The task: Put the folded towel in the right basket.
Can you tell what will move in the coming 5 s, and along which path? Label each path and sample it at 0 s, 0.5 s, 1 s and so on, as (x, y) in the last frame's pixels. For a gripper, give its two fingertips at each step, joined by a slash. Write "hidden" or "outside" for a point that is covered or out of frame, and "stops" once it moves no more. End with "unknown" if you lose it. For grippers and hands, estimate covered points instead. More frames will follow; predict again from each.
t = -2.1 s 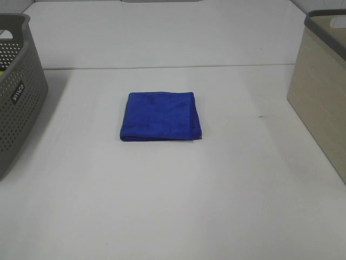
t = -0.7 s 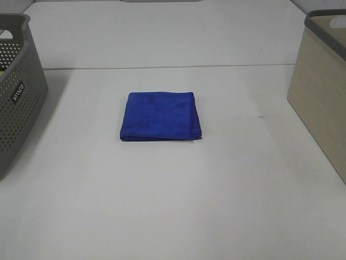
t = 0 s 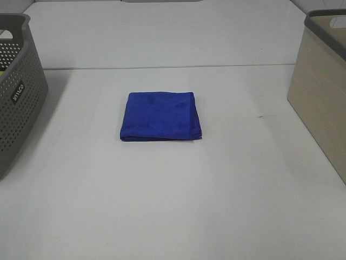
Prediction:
folded blue towel: (161, 116) (161, 116) (161, 116) (161, 116) (161, 116) (161, 116) (161, 116) (161, 116) (161, 116) (158, 116) (166, 103)
black robot gripper: outside outside outside outside outside (257, 0)/(304, 17) (229, 36)/(278, 54) (191, 76)/(229, 93) (188, 103)/(222, 118) (168, 105)/(201, 117) (163, 92)/(187, 99)

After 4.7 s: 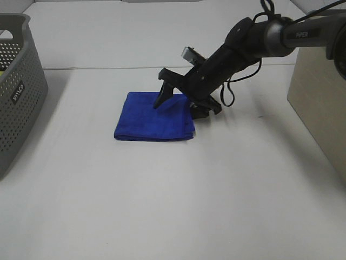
folded blue towel: (156, 116) (175, 92) (200, 55) hidden hidden hidden hidden hidden hidden hidden hidden
black robot gripper: (155, 108)/(186, 117) (170, 78)/(187, 83) (183, 51)/(188, 53) outside outside outside outside outside outside outside outside

